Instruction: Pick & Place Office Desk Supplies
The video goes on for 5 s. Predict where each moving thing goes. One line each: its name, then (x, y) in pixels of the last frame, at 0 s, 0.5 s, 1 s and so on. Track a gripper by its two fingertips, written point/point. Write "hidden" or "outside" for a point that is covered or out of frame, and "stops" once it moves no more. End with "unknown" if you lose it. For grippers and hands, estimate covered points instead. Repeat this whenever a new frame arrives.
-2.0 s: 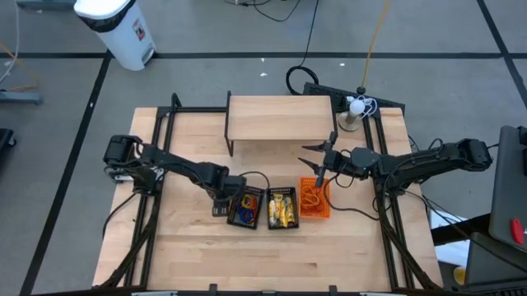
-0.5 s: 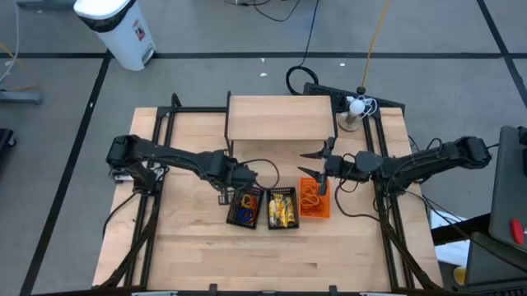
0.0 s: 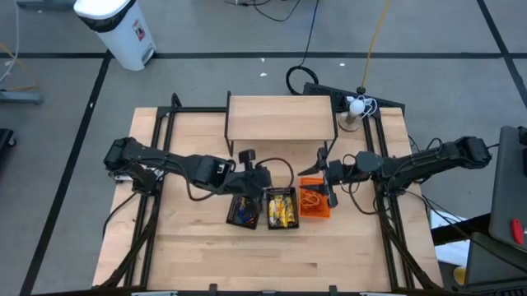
orange rubber band: (270, 185) (284, 180) (293, 178) (297, 177) (302, 176) (307, 178) (310, 185) (311, 191) (311, 196) stops
robot's left gripper: (268, 180)/(268, 180) (282, 175)/(282, 175) (289, 176)/(289, 176) (291, 176)/(291, 176) (290, 175)/(290, 177) (288, 173)/(289, 184) (282, 162)/(285, 177) (282, 162)/(285, 177) (282, 163)/(285, 178) (263, 173)/(265, 188) (240, 184)/(242, 199)
robot's right gripper: (300, 186)/(298, 175) (300, 186)/(298, 175) (300, 185)/(298, 175) (298, 176)/(298, 174) (299, 175)/(299, 174) (304, 174)/(304, 174) (309, 183)/(309, 183) (312, 187)/(313, 186) (310, 187)/(311, 181) (325, 183)/(324, 175) (334, 172)/(333, 165)

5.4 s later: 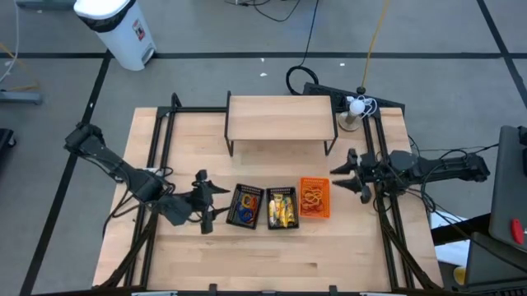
robot's right gripper: (332, 180)/(330, 172) (323, 203)/(321, 196) (325, 218)/(324, 209) (322, 219)/(323, 210) (322, 220)/(324, 211) (323, 220)/(324, 214) (323, 216)/(323, 216) (327, 212)/(327, 212) (332, 201)/(332, 201) (333, 200)/(333, 200) (326, 215)/(326, 215)

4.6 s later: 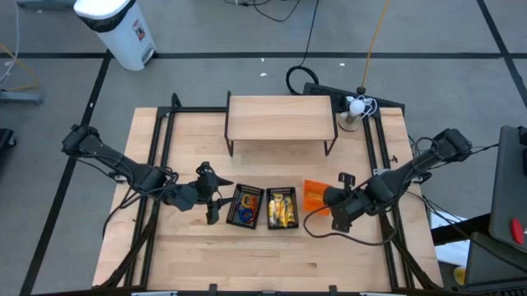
orange plastic basket: (318, 198) (319, 193) (318, 196) (318, 197) (318, 197) (318, 194) (322, 189) (326, 183) (319, 170) (316, 148) (318, 132)
orange rubber band: (316, 198) (318, 192) (316, 194) (316, 194) (316, 194) (316, 192) (320, 187) (325, 183) (316, 169) (314, 147) (317, 131)
robot's right gripper: (330, 203)/(330, 203) (327, 215)/(327, 215) (323, 222)/(323, 219) (321, 224)/(323, 213) (320, 223)/(322, 213) (321, 220)/(322, 214) (326, 212)/(326, 212) (329, 204)/(329, 204) (323, 192)/(323, 192) (319, 172)/(319, 172) (320, 153)/(320, 153)

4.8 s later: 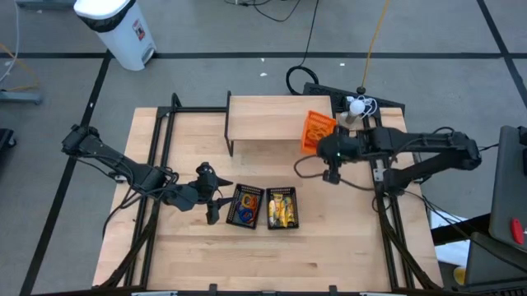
orange plastic basket: (319, 134) (318, 130) (317, 126) (317, 122) (316, 120) stops
orange rubber band: (317, 132) (317, 129) (316, 125) (316, 121) (315, 118) stops
robot's right gripper: (320, 158)/(320, 158) (324, 150)/(324, 150) (320, 146)/(320, 146) (322, 143)/(322, 143) (324, 138)/(324, 138) (321, 137)/(321, 137) (320, 137)/(320, 137) (320, 138)/(320, 136) (321, 138)/(322, 131) stops

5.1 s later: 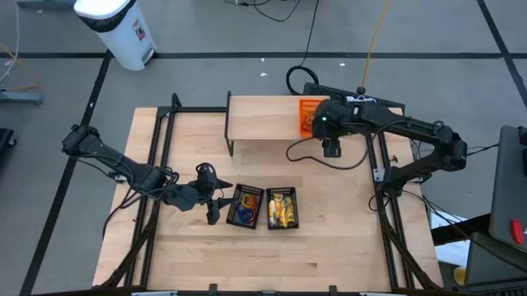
black basket with yellow supplies: (282, 208) (282, 208) (282, 208) (282, 208) (282, 208) (282, 208) (284, 207) (285, 206) (280, 187) (276, 169) (271, 151)
robot's right gripper: (320, 140)/(321, 127) (313, 147)/(315, 133) (301, 212)/(296, 196) (296, 235)/(293, 221) (292, 231)/(290, 219) (296, 235)/(294, 223) (293, 234)/(292, 223) (292, 226)/(292, 225) (287, 220)/(287, 220) (285, 194)/(285, 194) (278, 173)/(278, 173)

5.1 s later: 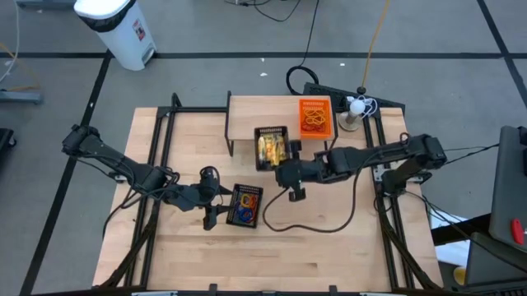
black basket with yellow supplies: (272, 149) (280, 130) (281, 122) (281, 117) (280, 117) (280, 118) (279, 115) (278, 116) (279, 117) (281, 115) (282, 113)
robot's right gripper: (279, 169)/(279, 169) (284, 151)/(284, 151) (285, 140)/(285, 140) (284, 137)/(284, 136) (285, 134)/(285, 134) (283, 135)/(283, 135) (284, 132)/(284, 132) (282, 133)/(282, 133) (282, 133)/(282, 133) (284, 129)/(284, 127) (285, 131)/(286, 127)

